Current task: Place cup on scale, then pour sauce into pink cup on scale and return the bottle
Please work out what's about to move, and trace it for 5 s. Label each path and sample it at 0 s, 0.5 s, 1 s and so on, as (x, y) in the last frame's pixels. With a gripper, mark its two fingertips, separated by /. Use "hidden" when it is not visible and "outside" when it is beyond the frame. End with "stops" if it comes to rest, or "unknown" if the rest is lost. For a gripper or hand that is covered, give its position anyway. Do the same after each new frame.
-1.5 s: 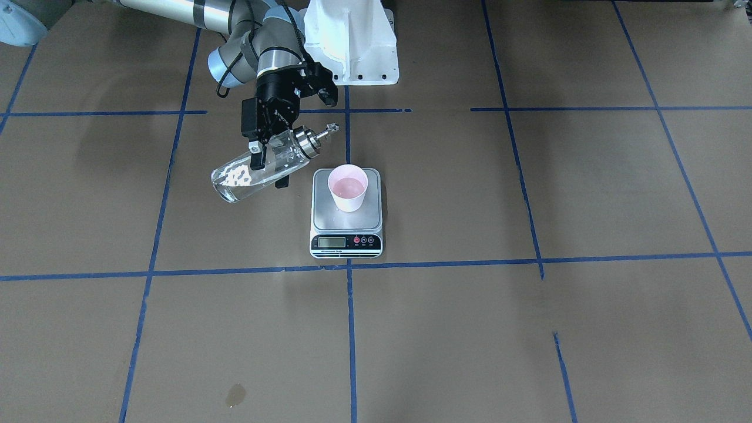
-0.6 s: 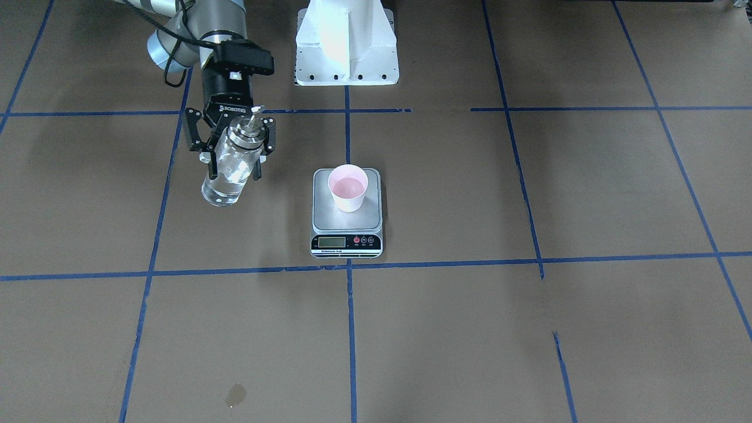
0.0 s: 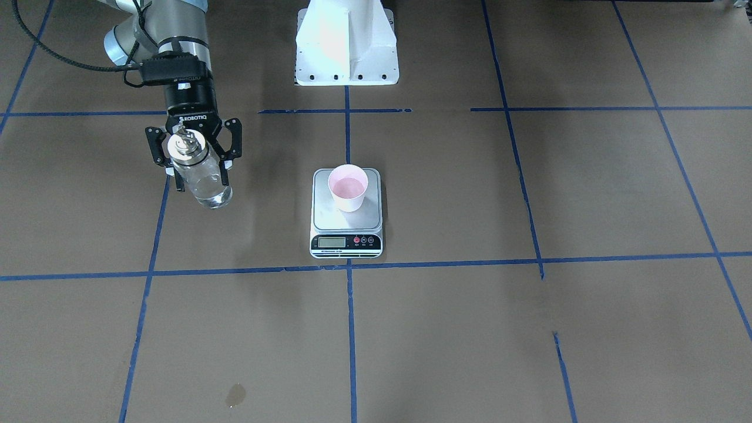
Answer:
clear glass bottle with metal spout: (200, 168) (167, 181) (135, 194) (122, 201) (129, 202) (133, 202) (137, 201) (139, 200) (141, 200) stops
robot's right gripper: (225, 185)/(186, 190) (171, 195)/(134, 199) (143, 213)/(107, 214) (138, 222)/(104, 223) (148, 220)/(114, 222) (155, 218)/(121, 221) (156, 217)/(122, 220) (159, 216)/(125, 219) (163, 215)/(129, 218) stops

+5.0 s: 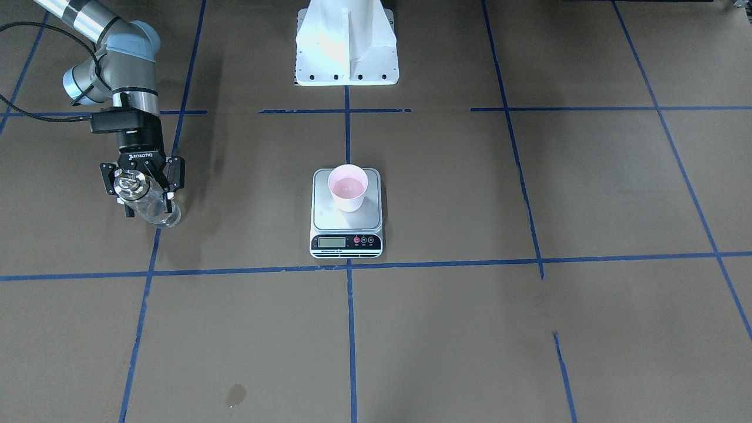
robot's right gripper: (168, 214)/(134, 218) (173, 210)/(128, 215) (177, 207)/(128, 213) (177, 202)/(128, 208) (171, 200)/(121, 207) (171, 196)/(122, 202) (164, 182)/(116, 188) (163, 158)/(115, 166) (151, 124)/(100, 135) (147, 108)/(95, 122) (107, 122)/(53, 138)

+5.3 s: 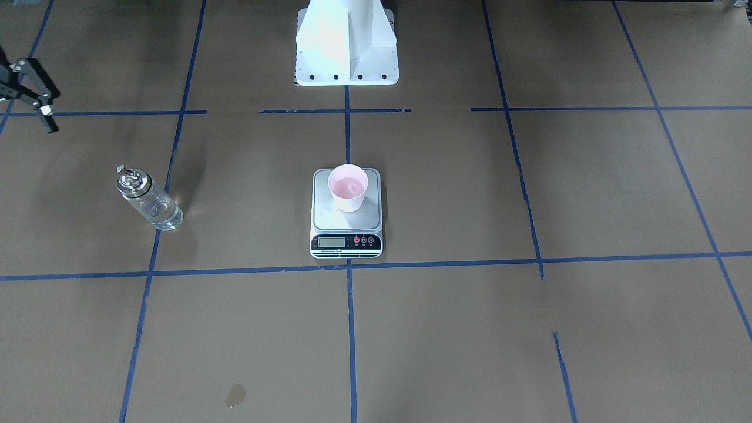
robot's right gripper: (55, 134)/outside outside outside outside outside outside outside outside outside stops

